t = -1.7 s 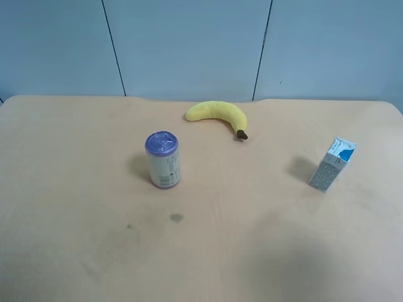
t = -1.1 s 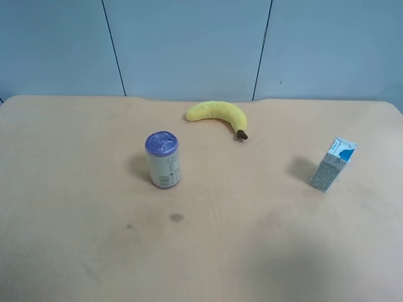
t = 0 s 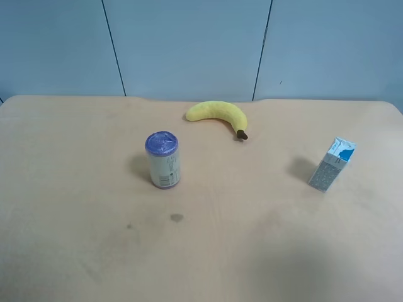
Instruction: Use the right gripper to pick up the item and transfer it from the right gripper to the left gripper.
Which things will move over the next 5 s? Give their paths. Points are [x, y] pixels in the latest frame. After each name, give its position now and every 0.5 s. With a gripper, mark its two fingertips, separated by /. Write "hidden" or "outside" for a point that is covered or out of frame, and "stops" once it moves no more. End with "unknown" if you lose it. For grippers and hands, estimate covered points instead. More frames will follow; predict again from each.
right gripper: outside outside outside [380, 122]/[402, 151] [375, 125]/[402, 150] [354, 120]/[402, 143] [325, 129]/[383, 151] [311, 143]/[366, 163] [304, 153]/[357, 171] [299, 159]/[352, 175] [296, 162]/[349, 178]

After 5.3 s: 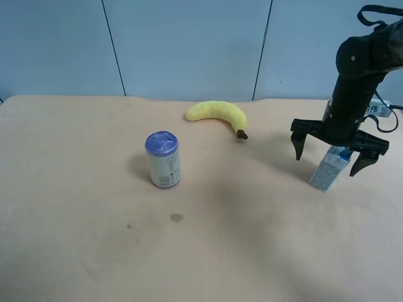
blue and white milk carton: [332, 164] [332, 164] [332, 164] [327, 164] [325, 163] [322, 159] [313, 151] [279, 138] [244, 125] [232, 112] [214, 113]
right gripper: [297, 160]/[351, 176] [300, 160]/[350, 174] [302, 161]/[349, 174] [311, 165]/[338, 172] [313, 165]/[336, 171] [310, 162]/[333, 167] [300, 152]/[322, 158] [267, 136]/[285, 145] [234, 120]/[248, 133] [223, 104]/[237, 120] [205, 107]/[220, 122]

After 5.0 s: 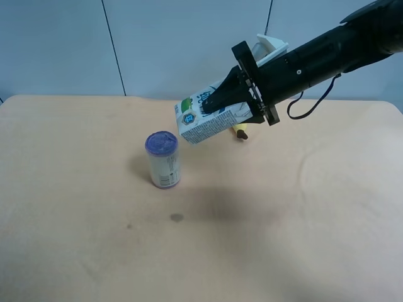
blue and white milk carton: [213, 113] [205, 121] [194, 111] [189, 113] [184, 118] [174, 111] [165, 106] [151, 110] [145, 102] [141, 94] [145, 91]
left gripper: outside outside outside outside [104, 83]/[102, 117] [113, 83]/[111, 114] [118, 92]/[115, 120] [121, 88]/[118, 117] [126, 87]/[122, 115] [130, 85]/[125, 113] [125, 79]/[121, 110]
right gripper: [203, 107]/[219, 122] [196, 115]/[210, 131] [186, 105]/[200, 123] [181, 109]/[195, 125] [176, 115]/[191, 130] [165, 106]/[179, 123] [156, 101]/[170, 119] [142, 105]/[156, 122] [137, 97]/[151, 115] [134, 89]/[147, 108] [139, 85]/[152, 105]

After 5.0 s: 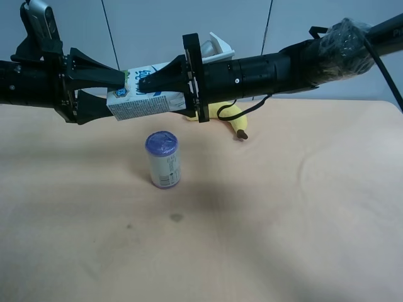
blue and white milk carton: [145, 91] [145, 91] [145, 89] [144, 87] [145, 85] [145, 83] [145, 83] [146, 83] [148, 82] stops
left gripper: [125, 79]/[120, 110] [134, 77]/[129, 109] [138, 77]/[132, 107] [140, 76]/[133, 104] [139, 75]/[133, 100] [139, 74]/[133, 97] [139, 74]/[133, 96] [139, 74]/[133, 96] [139, 73]/[134, 95] [141, 72]/[136, 95] [142, 74]/[137, 96]
right gripper: [139, 85]/[152, 105] [139, 85]/[152, 105] [138, 83]/[151, 103] [138, 81]/[151, 102] [138, 80]/[151, 101] [138, 78]/[152, 100] [138, 78]/[152, 99] [138, 78]/[152, 103] [138, 76]/[157, 110] [144, 72]/[168, 108] [167, 72]/[194, 105]

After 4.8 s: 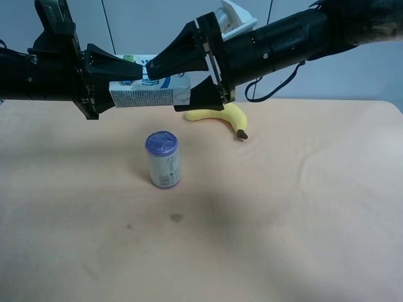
blue and white milk carton: [150, 81] [150, 86] [150, 91] [148, 96] [147, 100] [147, 103] [147, 103] [147, 98] [128, 101] [67, 111] [23, 124]
left gripper: [142, 72]/[137, 94] [142, 78]/[137, 99] [142, 83]/[137, 103] [141, 88]/[135, 107] [141, 93]/[135, 110] [140, 96]/[135, 112] [140, 96]/[135, 112] [140, 92]/[135, 108] [125, 96]/[117, 108] [70, 108]/[58, 114] [25, 119]/[10, 123]
right gripper: [147, 70]/[174, 107] [209, 78]/[236, 100] [288, 75]/[317, 83] [386, 57]/[402, 68] outside outside outside outside outside outside outside

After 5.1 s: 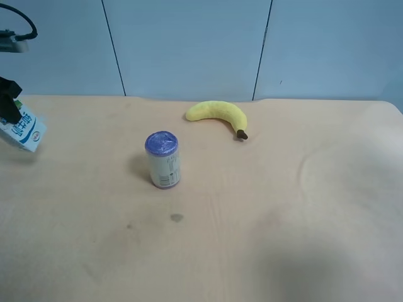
blue and white milk carton: [18, 126] [22, 133] [27, 141] [29, 147] [31, 150] stops
left gripper: [18, 121]/[4, 124] [25, 130]/[9, 130] [32, 139]/[14, 136] [36, 145]/[18, 142] [41, 149]/[8, 145] [26, 134]/[1, 130] outside outside outside outside outside

